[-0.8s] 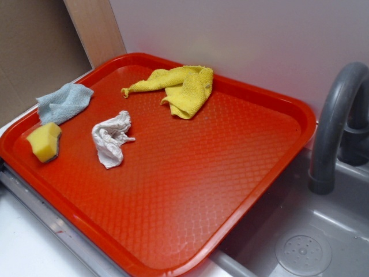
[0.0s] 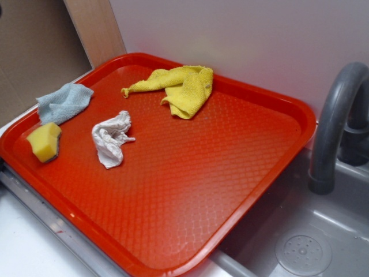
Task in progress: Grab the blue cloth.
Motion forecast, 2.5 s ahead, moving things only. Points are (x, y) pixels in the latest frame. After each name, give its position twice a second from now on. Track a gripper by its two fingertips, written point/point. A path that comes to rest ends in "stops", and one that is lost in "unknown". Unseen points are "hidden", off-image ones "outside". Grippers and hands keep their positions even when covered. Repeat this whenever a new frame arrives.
blue cloth: (63, 103) (63, 103) (63, 103) (64, 104) (66, 106) (72, 104)
robot's right gripper: outside outside/(40, 45) (20, 94)/(57, 79) (37, 103)/(72, 91) (50, 116)/(80, 105) (60, 112)/(74, 109)

